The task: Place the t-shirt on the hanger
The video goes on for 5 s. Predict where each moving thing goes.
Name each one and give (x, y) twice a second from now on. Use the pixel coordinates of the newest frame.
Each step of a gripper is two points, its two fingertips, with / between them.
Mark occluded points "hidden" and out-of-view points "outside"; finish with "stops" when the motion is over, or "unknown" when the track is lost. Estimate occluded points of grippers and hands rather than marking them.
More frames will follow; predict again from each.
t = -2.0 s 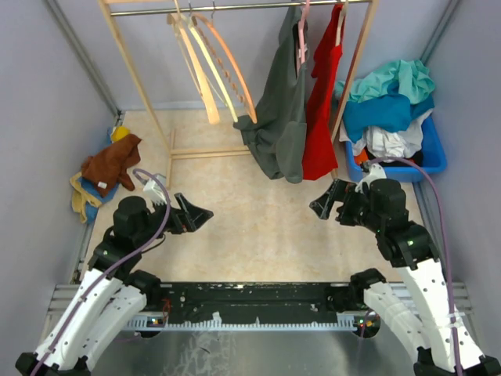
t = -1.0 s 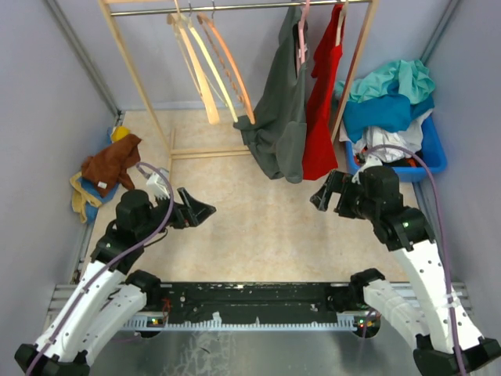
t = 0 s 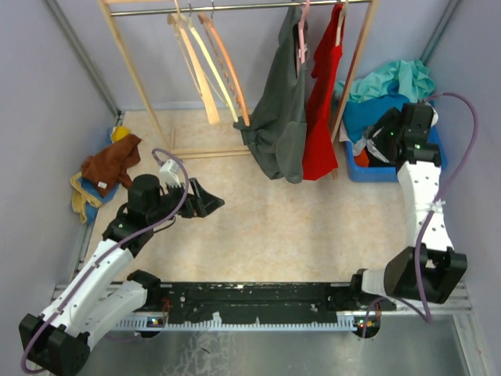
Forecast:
teal blue t-shirt: (381, 113) (381, 114) (380, 120) (381, 133) (383, 147) (391, 133) (398, 110) (379, 150) (379, 150) (379, 148) (384, 139)
mint green garment: (390, 81) (390, 81) (386, 88) (374, 108) (363, 128) (360, 138) (365, 135) (356, 139) stops
robot's left gripper: (206, 201)/(223, 202) (204, 201)/(222, 203) (199, 201)/(217, 202) (193, 197)/(211, 199) (189, 197)/(208, 200) (186, 197)/(205, 200) (188, 199)/(207, 201) (191, 202)/(211, 204) stops
robot's right gripper: (366, 134)/(380, 148) (359, 117)/(371, 132) (363, 121)/(363, 122) (391, 99)/(391, 99) (406, 109)/(406, 110) (408, 69)/(409, 69) (421, 61)/(422, 61) (377, 125)/(392, 136) (369, 127)/(389, 139) (375, 138)/(377, 139) (391, 99)/(392, 99)

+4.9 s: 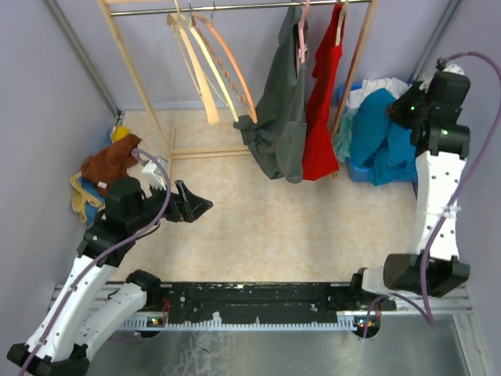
teal blue t-shirt: (384, 139) (384, 139) (353, 182) (322, 203) (293, 223) (274, 236) stops
mint green garment: (356, 139) (345, 153) (341, 163) (347, 165) (350, 167) (348, 168) (348, 168) (348, 168) (348, 169) (362, 152) (378, 134)
robot's left gripper: (192, 201)/(211, 204) (187, 199)/(206, 202) (184, 202)/(204, 206) (197, 202)/(212, 211) (202, 207)/(215, 218) (203, 211)/(216, 221) (205, 211)/(218, 220) (205, 210)/(218, 220) (205, 209)/(219, 219) (206, 207)/(220, 217) (202, 205)/(218, 214)
robot's right gripper: (387, 108)/(387, 108) (424, 60)/(424, 60) (359, 106)/(359, 106) (320, 149)/(320, 149) (233, 205)/(233, 205) (252, 198)/(274, 194) (325, 197)/(351, 206) (322, 179)/(347, 191) (340, 172)/(340, 172) (406, 98)/(406, 98) (393, 94)/(402, 103)

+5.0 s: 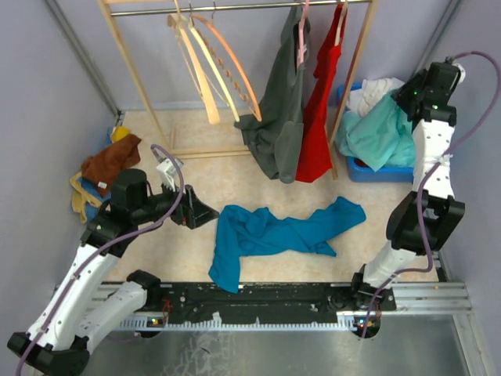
robot's left gripper: (202, 205)/(218, 214) (203, 220)/(220, 223) (218, 236)/(237, 237) (228, 240)/(232, 240) (229, 217)/(229, 217) (226, 214)/(226, 214) (208, 165)/(208, 165) (131, 123)/(131, 123) (206, 147)/(206, 147) (148, 122)/(148, 122) (119, 108)/(119, 108)
robot's right gripper: (393, 93)/(401, 102) (378, 111)/(403, 129) (332, 193)/(352, 203) (302, 228)/(319, 234) (294, 236)/(309, 238) (296, 244)/(298, 244) (290, 190)/(290, 190) (275, 179)/(275, 179) (297, 206)/(297, 206) (290, 222)/(290, 222) (295, 221)/(295, 221)

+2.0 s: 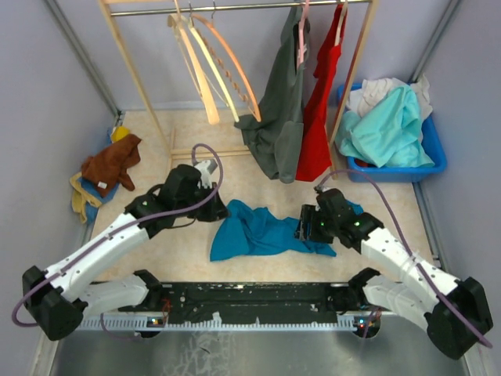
teal blue t-shirt: (276, 231) (275, 233) (273, 235) (272, 237) (271, 239) (270, 241) (269, 244) (268, 246) (267, 248) (266, 250) (265, 252)
robot's left gripper: (229, 215)/(229, 215) (226, 214)/(226, 214) (206, 163)/(206, 163) (131, 122)/(131, 122) (207, 148)/(207, 148) (143, 122)/(143, 122) (124, 107)/(124, 107) (223, 146)/(223, 146) (213, 135)/(228, 137) (197, 165)/(215, 165) (211, 242)/(225, 243)
robot's right gripper: (294, 236)/(308, 238) (296, 244)/(298, 244) (290, 189)/(290, 189) (276, 179)/(276, 179) (297, 207)/(297, 207) (291, 222)/(291, 222) (294, 220)/(294, 220) (295, 211)/(296, 211) (309, 192)/(318, 195) (305, 208)/(321, 209) (291, 262)/(301, 260)

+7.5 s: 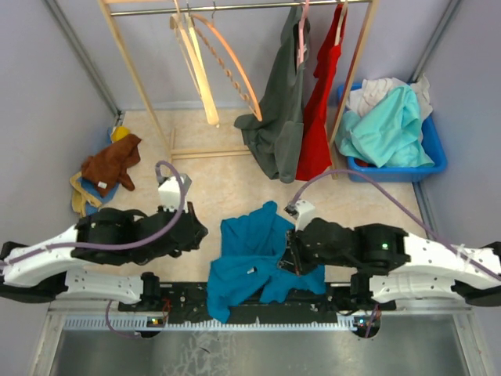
teal blue t-shirt: (260, 262) (262, 262) (264, 261) (266, 260) (268, 259) (269, 257) (269, 255) (269, 253) (269, 251) (269, 249) (269, 247)
robot's left gripper: (205, 230)/(205, 230) (220, 243)/(224, 244) (238, 248)/(252, 251) (237, 255)/(251, 258) (238, 249)/(238, 249) (227, 186)/(227, 186) (226, 213)/(226, 213) stops
robot's right gripper: (279, 263)/(280, 263) (285, 235)/(286, 235) (289, 230)/(289, 230) (291, 231)/(291, 231) (291, 230)/(293, 229) (283, 218)/(296, 217) (275, 259)/(292, 255) (272, 257)/(286, 255) (279, 244)/(279, 244) (319, 210)/(319, 210) (325, 190)/(332, 193)

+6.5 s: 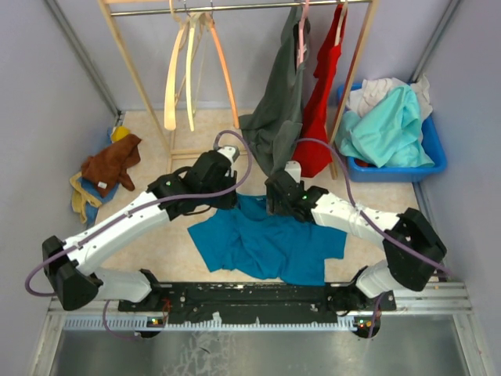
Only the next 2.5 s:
teal blue t-shirt: (269, 240) (269, 240) (269, 240) (270, 239) (274, 197) (277, 163)
robot's left gripper: (236, 200)/(236, 200) (234, 202)/(234, 202) (234, 203)/(234, 203) (233, 204)/(233, 204) (232, 171)/(232, 171) (207, 112)/(207, 112)
robot's right gripper: (271, 207)/(289, 207) (280, 202)/(297, 202) (289, 212)/(302, 212) (298, 195)/(299, 195) (300, 160)/(300, 160) (311, 105)/(311, 105)

